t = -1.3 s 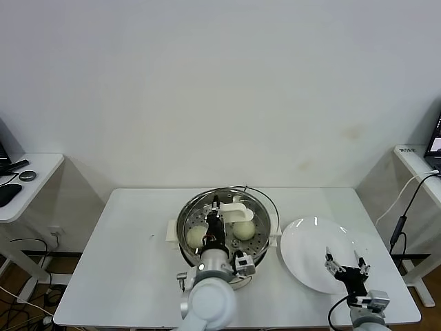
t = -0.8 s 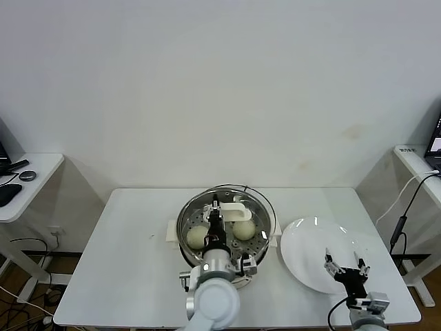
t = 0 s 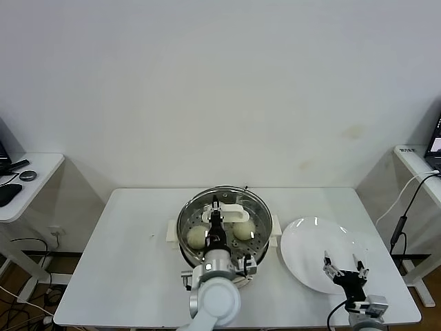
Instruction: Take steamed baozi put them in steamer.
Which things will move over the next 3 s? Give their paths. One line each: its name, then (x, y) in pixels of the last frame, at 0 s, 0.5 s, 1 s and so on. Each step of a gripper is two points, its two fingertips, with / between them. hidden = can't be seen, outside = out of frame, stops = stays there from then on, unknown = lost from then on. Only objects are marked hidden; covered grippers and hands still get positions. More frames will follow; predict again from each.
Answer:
robot's left gripper: (216, 196)/(216, 199) (213, 198)/(213, 200) (212, 199)/(212, 202) (217, 198)/(220, 211) (214, 201)/(220, 222) (165, 193)/(180, 214) (113, 224)/(142, 237)
robot's right gripper: (356, 254)/(329, 250) (356, 254)/(329, 250) (355, 254)/(328, 250) (355, 253)/(329, 249) (356, 255)/(330, 250) (350, 253)/(324, 249) (343, 257)/(316, 254)

